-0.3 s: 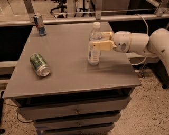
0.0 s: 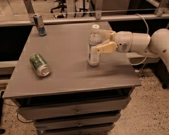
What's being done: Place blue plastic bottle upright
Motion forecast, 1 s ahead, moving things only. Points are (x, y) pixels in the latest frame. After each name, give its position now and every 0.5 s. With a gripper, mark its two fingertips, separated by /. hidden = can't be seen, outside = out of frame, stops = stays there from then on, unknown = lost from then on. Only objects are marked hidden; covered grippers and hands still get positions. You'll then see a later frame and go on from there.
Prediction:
robot gripper: (92, 50)/(99, 32) (103, 50)/(110, 30) (121, 47)/(128, 25)

